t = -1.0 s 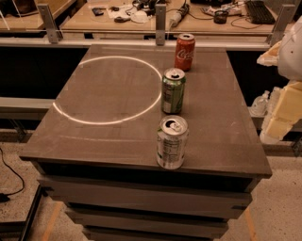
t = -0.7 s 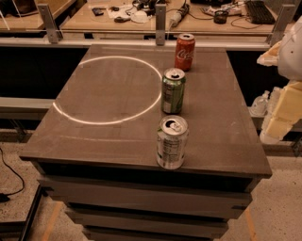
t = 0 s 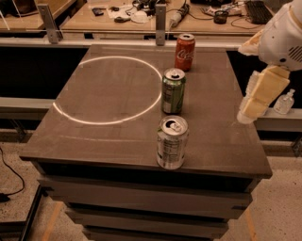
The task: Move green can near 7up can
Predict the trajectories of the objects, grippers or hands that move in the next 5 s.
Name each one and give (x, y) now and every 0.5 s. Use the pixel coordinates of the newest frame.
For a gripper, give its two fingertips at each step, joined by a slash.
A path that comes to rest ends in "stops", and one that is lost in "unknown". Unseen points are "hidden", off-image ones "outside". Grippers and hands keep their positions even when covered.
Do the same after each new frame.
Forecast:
green soda can: (173, 91) (173, 91) (173, 91) (173, 91) (176, 91) (179, 91) (183, 90) (206, 100) (229, 111) (240, 120) (233, 131)
robot gripper: (244, 120)/(240, 50) (213, 110)/(214, 51) (192, 104)/(196, 55) (175, 100)/(182, 61) (171, 96)/(177, 65) (173, 92)/(177, 68) (176, 88)/(176, 71) (201, 99)/(201, 79) (226, 110)/(225, 87) (238, 121)/(235, 96) (230, 132)/(226, 106)

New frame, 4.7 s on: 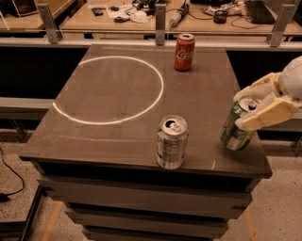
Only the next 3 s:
green soda can: (241, 123) (229, 135) (222, 140) (221, 141) (227, 143) stops
robot gripper: (239, 124)/(235, 98) (225, 136)/(221, 110) (216, 142)/(212, 115) (214, 149)/(209, 112) (225, 164)/(215, 98) (243, 161)/(230, 93) (261, 159)/(244, 87)

